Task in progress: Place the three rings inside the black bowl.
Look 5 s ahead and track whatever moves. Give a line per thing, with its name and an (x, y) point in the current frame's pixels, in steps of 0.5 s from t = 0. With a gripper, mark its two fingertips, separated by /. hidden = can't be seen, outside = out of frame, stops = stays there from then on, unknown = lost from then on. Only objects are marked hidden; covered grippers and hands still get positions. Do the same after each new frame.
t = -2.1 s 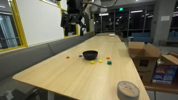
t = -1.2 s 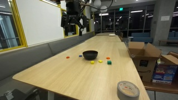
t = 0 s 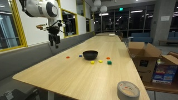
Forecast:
red-orange ring: (68, 57) (68, 57) (68, 57) (68, 57) (68, 57) (68, 57) (68, 57) (68, 57) (69, 56) (71, 54) (80, 47)
gripper: (57, 48)/(52, 46) (58, 51)/(55, 48) (62, 55)/(59, 52) (67, 58)/(64, 55) (71, 58)/(68, 56) (71, 58)/(68, 56) (69, 58)/(66, 56) (69, 58)/(67, 57) (69, 58)/(68, 57) (72, 55)/(70, 54) (81, 47)/(79, 46)

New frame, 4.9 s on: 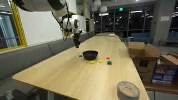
red-orange ring: (77, 47) (88, 46) hidden hidden hidden hidden hidden hidden hidden hidden hidden
gripper: (78, 48)/(76, 47) (89, 46)/(87, 45) (92, 51)/(90, 50) (91, 54)/(89, 53) (89, 51)/(85, 50) (82, 47)/(79, 46) (78, 51)/(74, 49) (78, 53)/(74, 51) (79, 55)/(75, 53) (79, 57)/(77, 55) (81, 57)/(79, 55)

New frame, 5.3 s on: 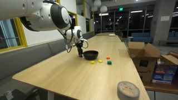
blue ring: (80, 56) (80, 56) (81, 56) (81, 53) (82, 49) (87, 47) (92, 48) (93, 49) (93, 50) (92, 52) (91, 54)
gripper: (82, 57)/(80, 55) (82, 58)/(80, 56) (82, 57)/(81, 56) (82, 56)/(81, 55) (83, 50)/(82, 49) (88, 48)/(87, 47) (93, 48)/(92, 47) (94, 50)/(93, 49) (94, 50)/(93, 49) (93, 54)/(92, 53) (91, 57)/(89, 56)

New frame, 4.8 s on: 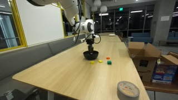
gripper: (92, 56)/(91, 55) (90, 57)/(88, 55) (92, 51)/(89, 49) (99, 50)/(96, 48) (104, 55)/(101, 53) (107, 57)/(104, 55) (108, 59)/(105, 56) (108, 59)/(106, 56) (109, 60)/(107, 57) (110, 61)/(108, 58) (109, 60)/(107, 58)

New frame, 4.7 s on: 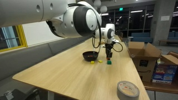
orange ring: (108, 59) (106, 58) (102, 54) (100, 50) (98, 48) (95, 48) (93, 47) (91, 49) (91, 54) (92, 56) (92, 56)
gripper: (109, 60)/(108, 58) (107, 59)/(106, 58) (103, 55)/(101, 53) (102, 51)/(100, 50) (98, 47)/(96, 46) (96, 46)/(94, 45) (94, 48)/(92, 47) (93, 50)/(90, 49) (92, 52)/(89, 51) (93, 50)/(88, 49) (97, 41)/(91, 41)

